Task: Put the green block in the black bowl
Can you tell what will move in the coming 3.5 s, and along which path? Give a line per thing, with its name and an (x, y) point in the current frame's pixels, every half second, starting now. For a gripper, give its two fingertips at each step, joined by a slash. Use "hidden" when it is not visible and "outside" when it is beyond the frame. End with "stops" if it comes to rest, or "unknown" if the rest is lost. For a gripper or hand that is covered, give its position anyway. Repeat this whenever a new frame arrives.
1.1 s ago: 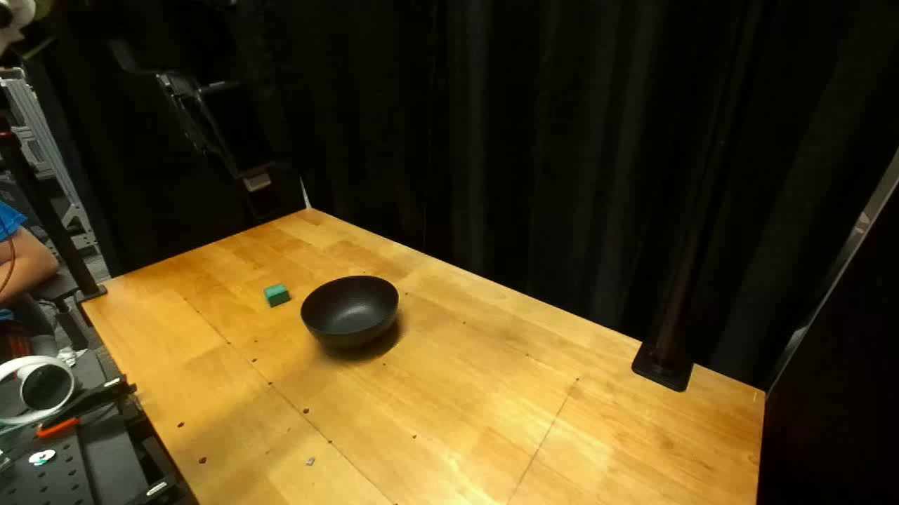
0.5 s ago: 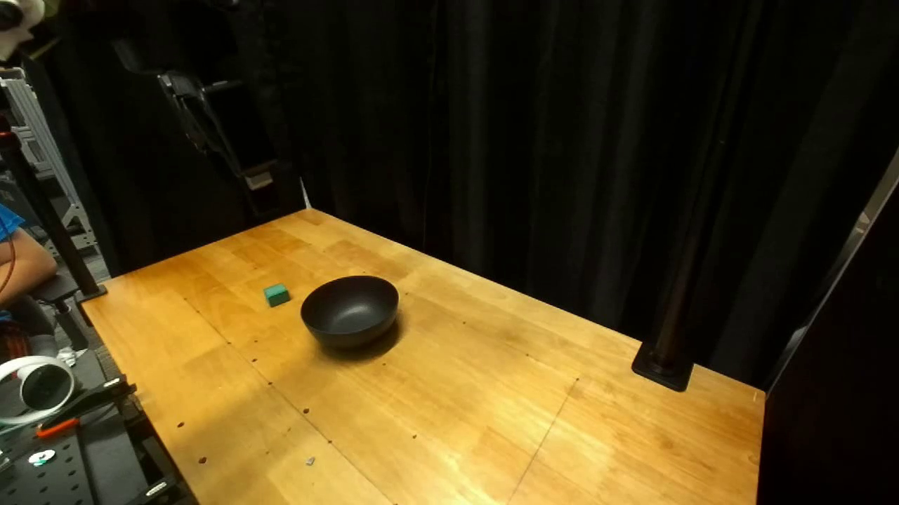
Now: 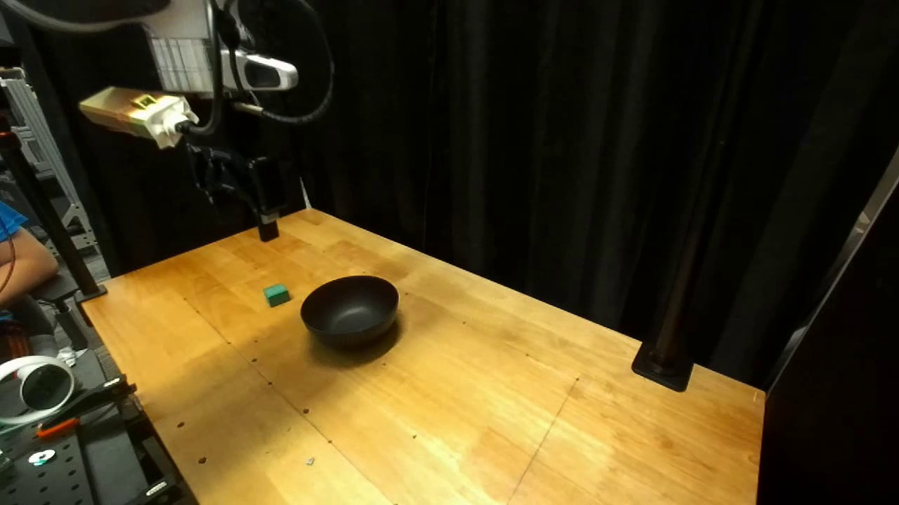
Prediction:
green block: (277, 295) (277, 295) (277, 295) (277, 295) (278, 296) (287, 285) (301, 267) (346, 309)
robot gripper: (215, 202)/(270, 237) (246, 254)/(285, 270) (249, 276)/(284, 293) (253, 288)/(285, 305) (266, 291)/(290, 304) (281, 281)/(300, 291) (295, 263)/(314, 272) (318, 258)/(339, 269)

